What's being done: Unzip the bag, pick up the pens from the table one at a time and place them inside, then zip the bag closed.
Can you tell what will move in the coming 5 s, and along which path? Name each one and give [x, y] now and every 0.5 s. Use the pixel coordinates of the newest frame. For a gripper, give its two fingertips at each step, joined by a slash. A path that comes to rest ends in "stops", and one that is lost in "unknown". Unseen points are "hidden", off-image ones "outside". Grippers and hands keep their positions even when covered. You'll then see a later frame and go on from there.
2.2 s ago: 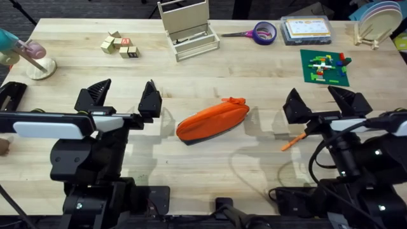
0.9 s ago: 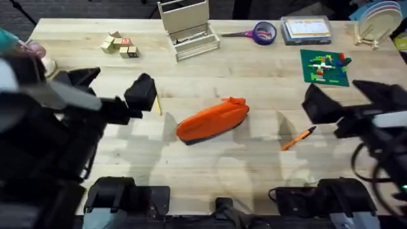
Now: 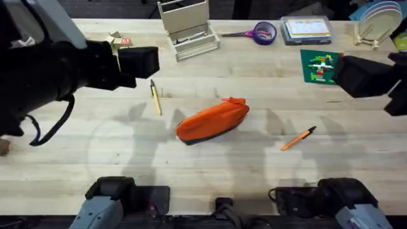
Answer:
robot's left gripper: [107, 47]/[149, 51] [134, 69]/[168, 89] [158, 92]/[177, 129] [159, 89]/[177, 128] [165, 101]/[180, 137] [172, 104]/[184, 136] [178, 107]/[189, 134] [183, 110]/[192, 134] [187, 120]/[188, 123] stops
robot's right gripper: [343, 54]/[394, 52] [343, 54]/[394, 52] [343, 54]/[394, 52] [343, 55]/[394, 52] [343, 54]/[394, 52] [343, 54]/[394, 52] [343, 54]/[394, 52] [343, 54]/[394, 52] [343, 55]/[394, 52] [321, 60]/[363, 55] [283, 70]/[310, 65]

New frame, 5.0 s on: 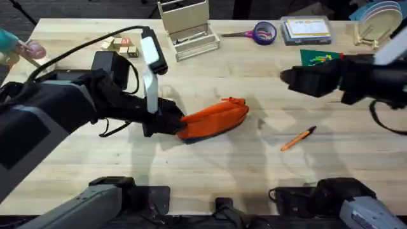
robot's right gripper: [283, 70]/[310, 65] [251, 81]/[274, 67] [245, 87]/[266, 73] [243, 88]/[264, 74] [230, 101]/[248, 87] [225, 101]/[243, 88] [226, 102]/[241, 92] [231, 101]/[237, 97] [234, 99]/[234, 99] [231, 96]/[231, 96] [226, 98]/[226, 98]

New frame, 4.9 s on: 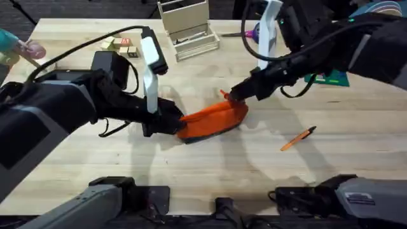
robot's left gripper: [187, 121]/[187, 121] [187, 121]/[187, 121] [187, 121]/[187, 121] [187, 121]/[187, 121] [187, 122]/[187, 122] [187, 121]/[187, 121] [183, 110]/[192, 134] [183, 111]/[192, 135] [180, 106]/[191, 136] [177, 99]/[190, 135] [177, 99]/[189, 135]
robot's right gripper: [229, 96]/[229, 96] [209, 103]/[209, 103] [189, 107]/[189, 107] [176, 115]/[176, 115] [175, 116]/[192, 102] [198, 107]/[218, 92] [208, 100]/[229, 80] [216, 101]/[235, 75] [226, 103]/[228, 60] [232, 108]/[227, 64] [232, 92]/[232, 92]

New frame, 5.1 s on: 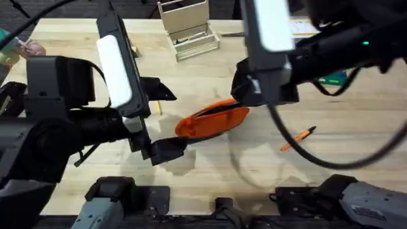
robot's right gripper: [230, 93]/[230, 93] [224, 101]/[224, 101] [220, 109]/[220, 109] [218, 112]/[218, 112] [217, 115]/[216, 115] [220, 130]/[214, 103] [221, 131]/[215, 104] [225, 132]/[222, 102] [244, 128]/[242, 90] [262, 110]/[275, 75] [290, 81]/[323, 71]

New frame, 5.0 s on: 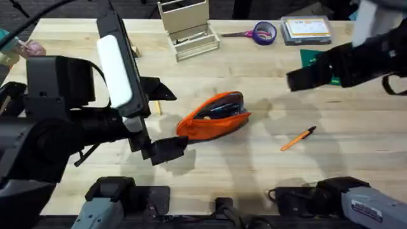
orange pen with black tip: [298, 139] [298, 139] [298, 139] [298, 139] [298, 139] [298, 139] [298, 139] [298, 139] [298, 139] [298, 137] [295, 130]
robot's right gripper: [290, 81]/[323, 71] [298, 82]/[335, 79] [300, 82]/[337, 91] [313, 88]/[351, 105] [308, 97]/[337, 120] [309, 104]/[333, 130] [298, 115]/[321, 139] [294, 123]/[315, 145] [295, 122]/[315, 144] [298, 125]/[313, 141] [305, 129]/[305, 130]

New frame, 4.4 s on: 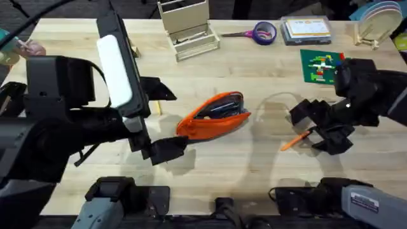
orange pen with black tip: [298, 139] [296, 131] [293, 124] [295, 109] [293, 95] [270, 92] [247, 96] [233, 102] [222, 107] [221, 109] [220, 115]
robot's right gripper: [296, 124]/[315, 143] [305, 129]/[305, 130] [304, 127]/[304, 127] [311, 100]/[311, 100] [311, 90]/[311, 90] [282, 83]/[282, 83] [264, 90]/[264, 90] [244, 94]/[244, 95] [238, 103]/[238, 103] [230, 104]/[230, 105] [221, 101]/[232, 116]

